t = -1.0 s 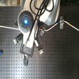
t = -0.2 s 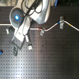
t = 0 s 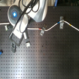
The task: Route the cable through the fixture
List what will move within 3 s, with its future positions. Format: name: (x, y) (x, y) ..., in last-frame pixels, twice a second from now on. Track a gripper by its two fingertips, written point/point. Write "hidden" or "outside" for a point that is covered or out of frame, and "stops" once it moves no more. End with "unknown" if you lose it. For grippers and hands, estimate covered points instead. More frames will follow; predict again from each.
white cable with colored bands: (39, 29) (38, 30) (37, 30) (37, 31) (36, 31) (36, 31) (36, 31)
robot's right gripper: (28, 26)/(28, 25) (30, 20)/(30, 20) (29, 19)/(29, 18) (27, 18)/(27, 18) (26, 19)/(26, 19) (26, 20)/(27, 20) (25, 19)/(26, 19)

